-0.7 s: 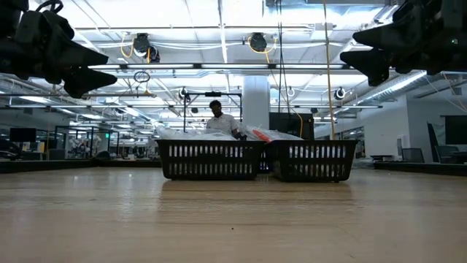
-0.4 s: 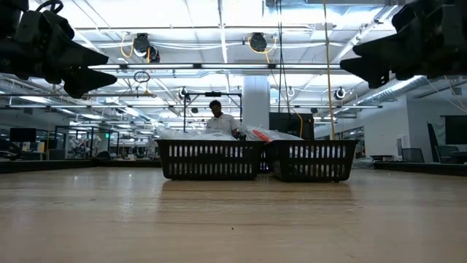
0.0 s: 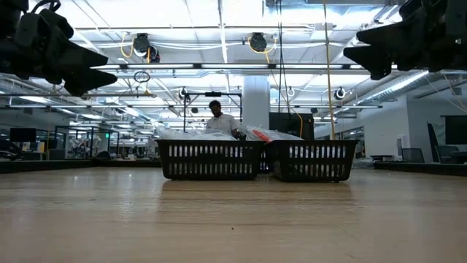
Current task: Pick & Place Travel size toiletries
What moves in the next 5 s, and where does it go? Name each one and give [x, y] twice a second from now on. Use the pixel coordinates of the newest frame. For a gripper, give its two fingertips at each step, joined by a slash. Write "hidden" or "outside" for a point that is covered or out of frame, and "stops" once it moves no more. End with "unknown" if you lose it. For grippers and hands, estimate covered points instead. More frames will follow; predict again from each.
robot's right gripper: [360, 53]/[348, 64] [373, 69]/[359, 78] [377, 76]/[363, 87] stops

